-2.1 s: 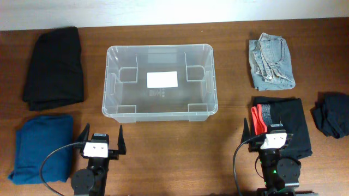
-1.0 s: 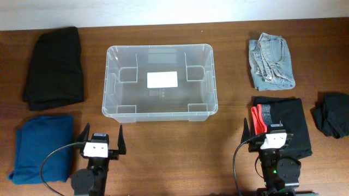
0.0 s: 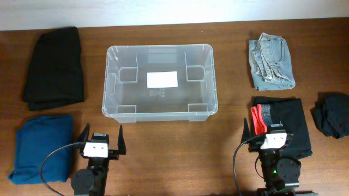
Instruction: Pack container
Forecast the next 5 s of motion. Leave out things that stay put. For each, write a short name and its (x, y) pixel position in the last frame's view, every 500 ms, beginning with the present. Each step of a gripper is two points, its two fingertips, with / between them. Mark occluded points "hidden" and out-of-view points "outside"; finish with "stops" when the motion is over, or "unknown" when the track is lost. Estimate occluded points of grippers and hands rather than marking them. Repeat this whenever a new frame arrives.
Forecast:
robot's left gripper: (89, 124)/(120, 126) (89, 124)/(120, 126) (89, 124)/(120, 126) (89, 124)/(120, 126) (79, 119)/(113, 119) (53, 119)/(91, 115) (58, 91)/(94, 92) (39, 74)/(73, 71) (39, 75)/(71, 67) (39, 86)/(68, 80) (49, 87)/(76, 82)

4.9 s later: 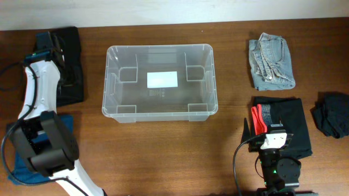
robot's left gripper: (48, 88)/(76, 83) (46, 70)/(73, 66) (55, 69)/(81, 70) (59, 70)/(84, 72) (61, 74)/(86, 77) (58, 76)/(83, 78) (58, 76)/(82, 79) (58, 76)/(82, 79) (58, 76)/(82, 79) (54, 72)/(77, 77) (51, 70)/(74, 76)

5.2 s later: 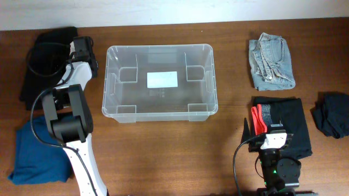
large black folded garment: (51, 69) (47, 70) (41, 71) (40, 68) (41, 68) (42, 68) (43, 68) (53, 64) (66, 60) (74, 52) (67, 36)
robot's left gripper: (49, 70)/(71, 76) (37, 77)/(60, 83) (37, 70)/(60, 76) (39, 63)/(61, 72) (52, 69)/(60, 72) (55, 70)/(60, 72) (58, 71)/(59, 72) (60, 72)/(61, 72) (61, 58)/(62, 58) (54, 35)/(55, 34) (36, 19)/(37, 19)

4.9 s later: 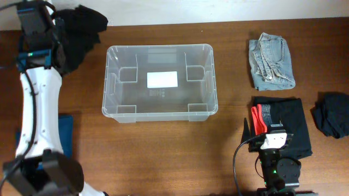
large black folded garment: (70, 38) (68, 34) (121, 49) (151, 58) (181, 67) (178, 62) (158, 63) (152, 59) (155, 61) (159, 65) (155, 68)
robot's left gripper: (41, 23)/(43, 22) (18, 13)/(20, 12) (98, 15)/(100, 15) (151, 37)/(152, 37) (170, 42)/(172, 43) (158, 40)/(159, 39) (133, 45)/(134, 44) (134, 41)/(135, 40) (157, 41)/(158, 40) (158, 48)/(158, 47) (143, 58)/(144, 57)

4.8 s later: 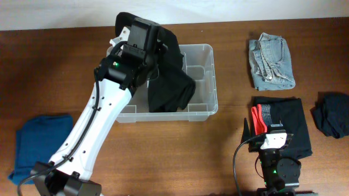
large black folded garment: (160, 66) (147, 71) (140, 74) (137, 79) (132, 82) (127, 82) stops
robot's left gripper: (154, 52)/(155, 51) (127, 63)/(128, 63) (112, 72)/(113, 71) (103, 78)/(107, 76) (91, 75)/(117, 70) (77, 51)/(109, 43) (38, 94)/(64, 73) (62, 105)/(80, 91) (73, 98)/(77, 95) (83, 86)/(83, 86) (89, 85)/(89, 85)

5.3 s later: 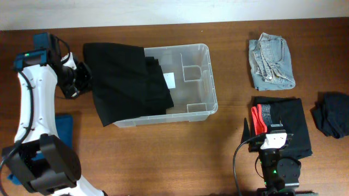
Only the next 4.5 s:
large black folded garment: (127, 82) (128, 81) (131, 81) (137, 82) stops
robot's left gripper: (96, 86)/(96, 86) (96, 81)/(96, 81) (104, 77)/(104, 77) (127, 78)/(127, 78) (141, 84)/(141, 84) (158, 94)/(158, 94) (140, 61)/(148, 62) (92, 67)/(97, 65) (101, 67)/(101, 67) (108, 65)/(108, 65)

